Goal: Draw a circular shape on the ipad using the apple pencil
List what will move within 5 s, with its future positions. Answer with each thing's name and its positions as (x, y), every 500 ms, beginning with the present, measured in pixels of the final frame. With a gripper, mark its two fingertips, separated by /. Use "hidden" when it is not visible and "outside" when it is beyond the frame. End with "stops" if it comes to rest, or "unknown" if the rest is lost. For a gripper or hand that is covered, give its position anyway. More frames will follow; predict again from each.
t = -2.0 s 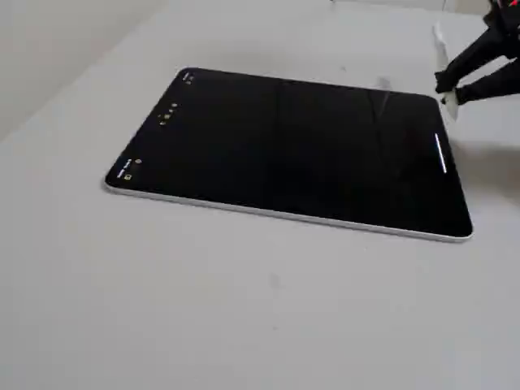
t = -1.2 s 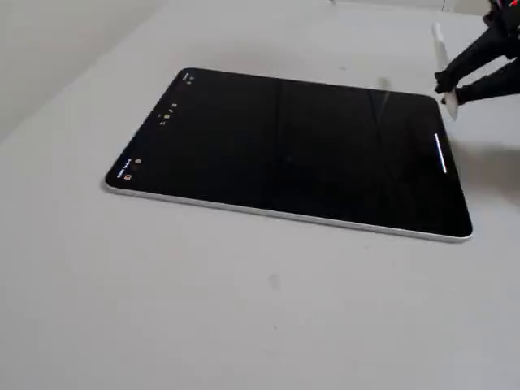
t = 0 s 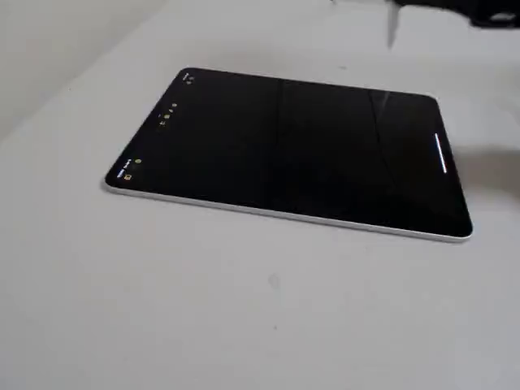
white Apple Pencil: (395, 0) (308, 16) (279, 46) (273, 53) (274, 61) (282, 66) (292, 66) (284, 58) (277, 55) (274, 55) (280, 33)
black robot gripper: (392, 0)/(396, 0) (299, 32)/(306, 26) (272, 64)/(279, 58) (267, 73)/(274, 66) (269, 85)/(275, 77) (277, 92)/(283, 82) (287, 93)/(294, 83) (279, 85)/(285, 76) (272, 81)/(278, 73) (268, 83)/(275, 74) outside

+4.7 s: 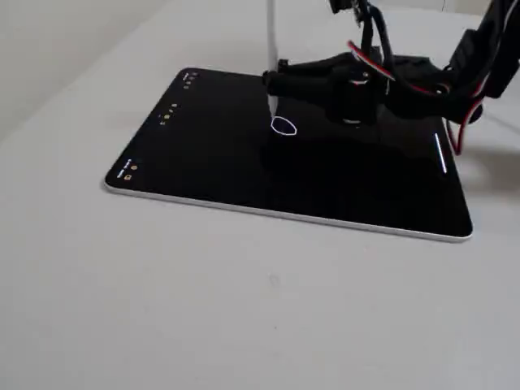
white Apple Pencil: (272, 55) (285, 18) (344, 1) (424, 8) (429, 34) (434, 61) (435, 66) stops
black robot gripper: (266, 84)/(274, 75) outside outside (421, 11)/(427, 29) (425, 42)/(432, 58) (430, 73)/(437, 88) (431, 79)/(438, 94) stops

